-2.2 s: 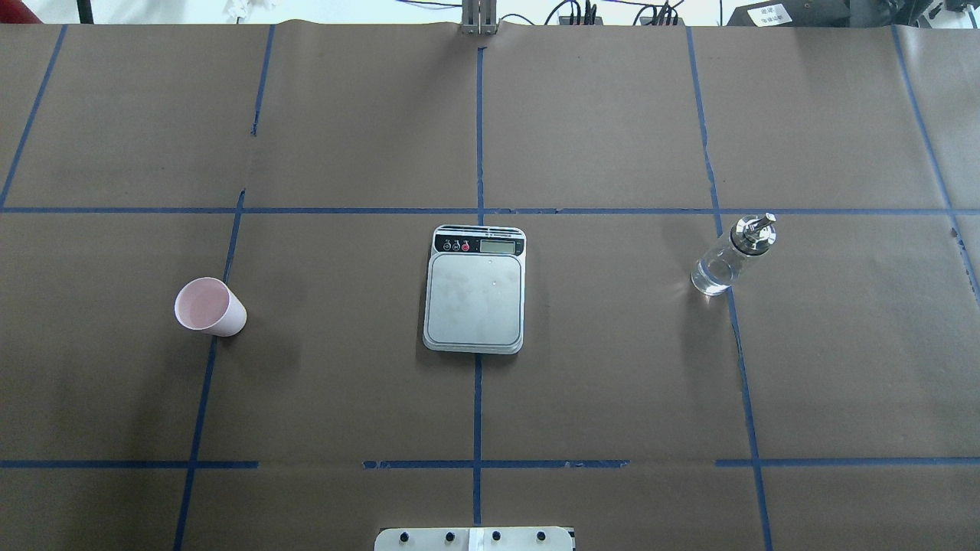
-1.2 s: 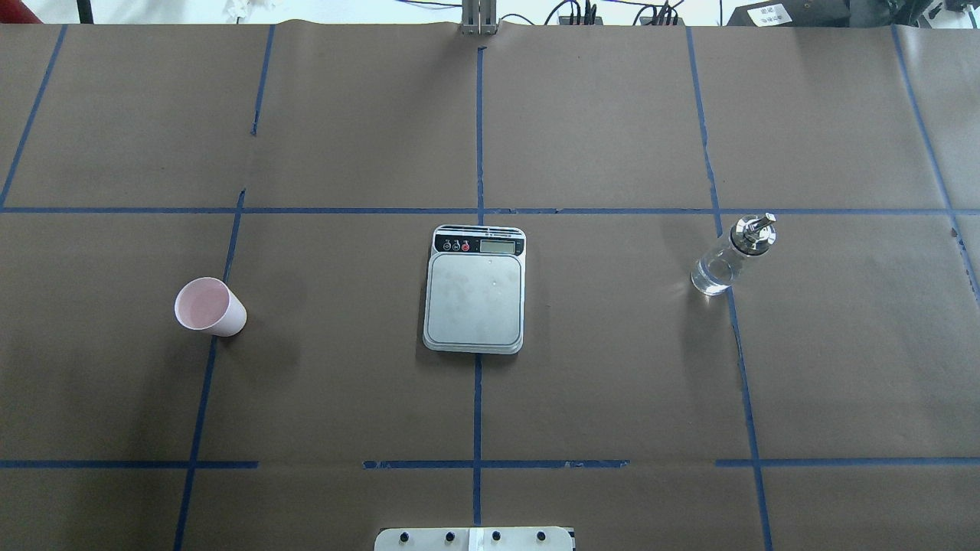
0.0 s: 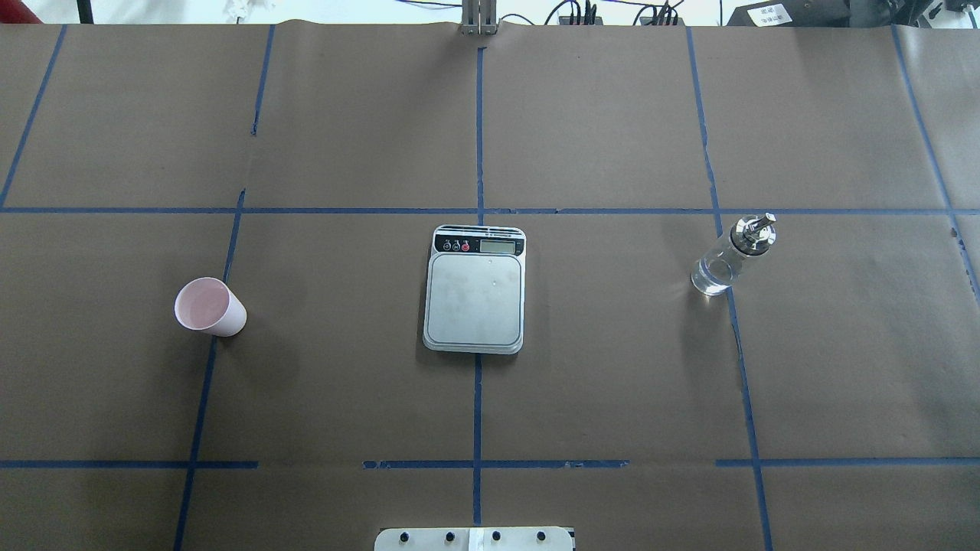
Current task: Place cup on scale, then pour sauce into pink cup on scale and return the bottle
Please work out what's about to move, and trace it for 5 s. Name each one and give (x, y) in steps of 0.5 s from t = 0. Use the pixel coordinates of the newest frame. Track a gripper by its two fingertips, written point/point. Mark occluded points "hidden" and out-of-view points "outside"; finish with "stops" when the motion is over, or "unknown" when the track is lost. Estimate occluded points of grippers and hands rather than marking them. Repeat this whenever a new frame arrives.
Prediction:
pink cup: (211, 308) (211, 308) (211, 308) (211, 308) (211, 308) (214, 308) (243, 300) (345, 269) (441, 245) (460, 267) (462, 269)
left gripper: outside outside (89, 176)/(87, 185) (162, 251)/(162, 259) (183, 285)/(181, 293) (193, 303)/(189, 311) (221, 296)/(217, 303) (337, 259)/(332, 265) (450, 228)/(444, 236) (472, 247)/(466, 255) (451, 247)/(446, 256)

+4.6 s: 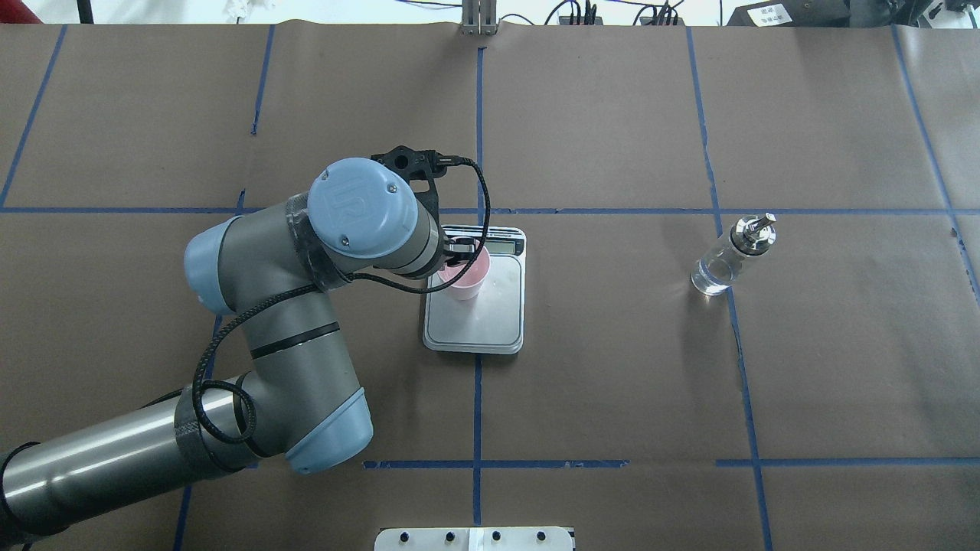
left gripper: (475, 249)/(469, 257) (448, 247)/(442, 256) (421, 244)/(416, 254) outside outside outside outside outside outside outside outside
right gripper: outside outside outside outside (796, 225)/(813, 214) (762, 263)/(771, 251) (727, 305)/(727, 292) (712, 304)/(728, 292) (696, 299)/(731, 290) (689, 290)/(735, 283) (692, 273)/(742, 267)

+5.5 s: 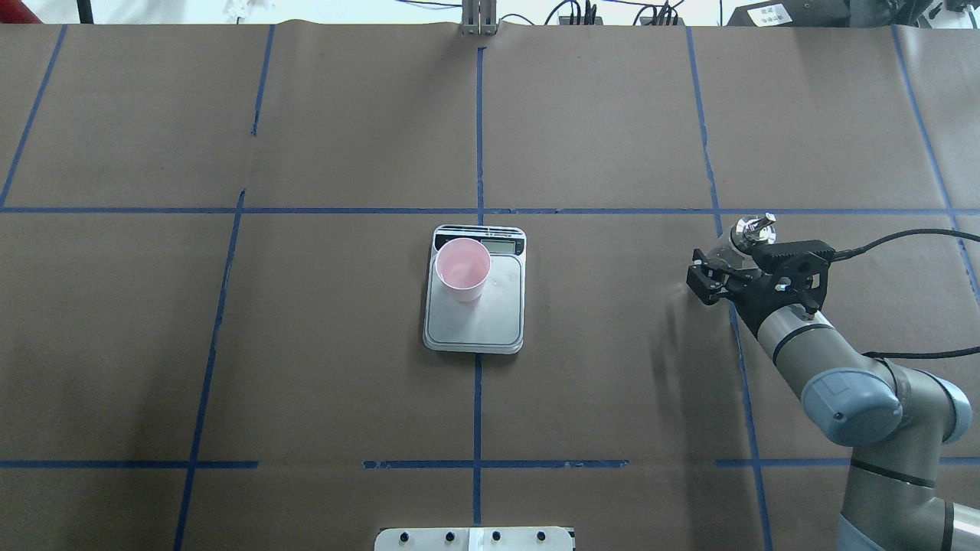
clear glass bottle with metal spout: (732, 256) (732, 255) (733, 248) (719, 230) (680, 217) (641, 203) (600, 198) (571, 200) (564, 201) (570, 202) (572, 202)
right gripper: (695, 256)/(750, 251) (701, 247)/(752, 244) (708, 238)/(751, 238) (688, 223)/(739, 221) (654, 213)/(702, 202) (619, 203)/(665, 183) (587, 204)/(614, 172) (558, 211)/(569, 173) (546, 214)/(555, 176) (550, 218)/(557, 179) (552, 219)/(558, 181)

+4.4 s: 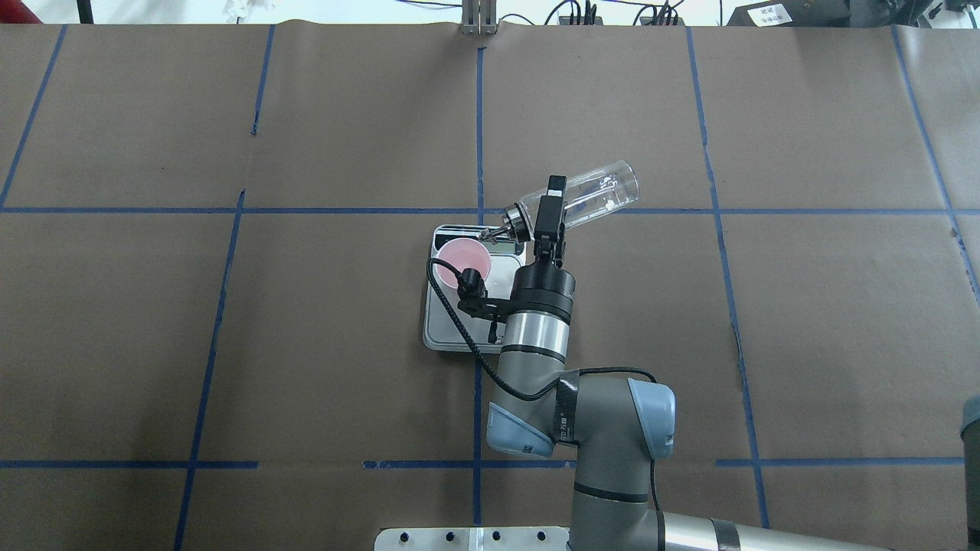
clear glass bottle with metal spout: (570, 202) (572, 202) (574, 202) (574, 202) (574, 202) (574, 202) (573, 202) (569, 203) (558, 210) (543, 220) (571, 232)
right gripper: (550, 217)/(557, 179) (551, 219)/(558, 181) (553, 220)/(559, 182) (553, 220)/(558, 183) (553, 220)/(557, 184) (553, 220)/(557, 184) (552, 220)/(557, 183) (550, 218)/(557, 181) (542, 223)/(561, 187) (523, 221)/(565, 198) (543, 221)/(599, 217)

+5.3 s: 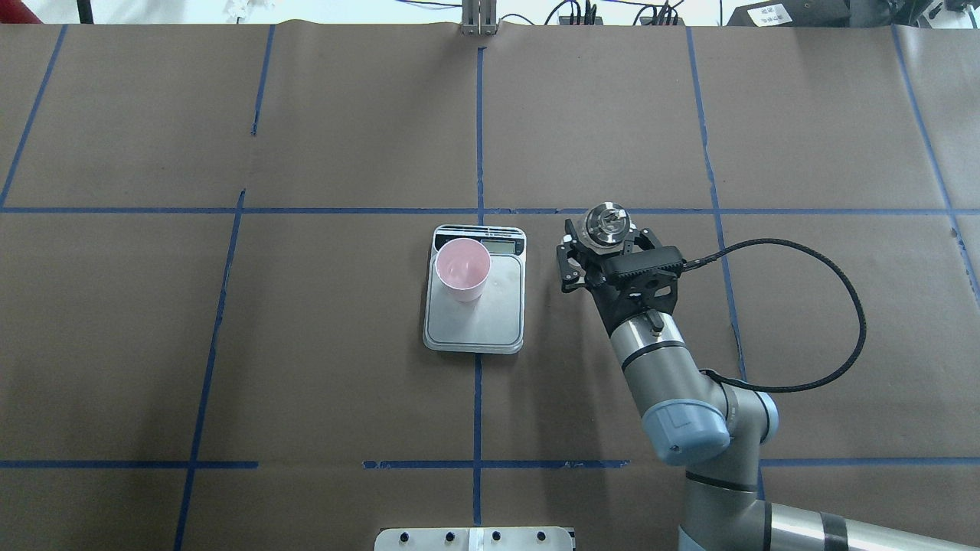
clear glass bottle with metal spout: (600, 240) (661, 239) (687, 242) (710, 247) (717, 249) (717, 250) (718, 251) (721, 252) stops
right gripper: (570, 228)/(628, 228) (632, 227)/(686, 227) (660, 231)/(712, 230) (683, 236)/(734, 234) (691, 238)/(741, 237) (691, 239)/(741, 237) (692, 240)/(741, 239) (695, 241)/(744, 239) (699, 242)/(748, 240) stops

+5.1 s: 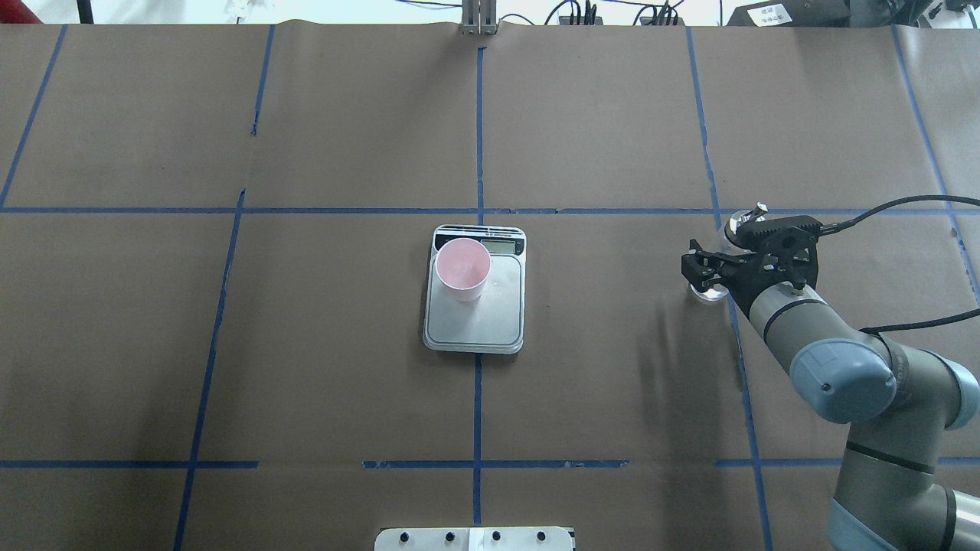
right gripper: (692, 245)/(756, 240) (698, 248)/(759, 243) (708, 258)/(769, 252) (728, 281)/(791, 275) (747, 305)/(813, 297) (776, 321)/(842, 311) (831, 312)/(887, 304) (911, 268)/(930, 276) outside outside outside

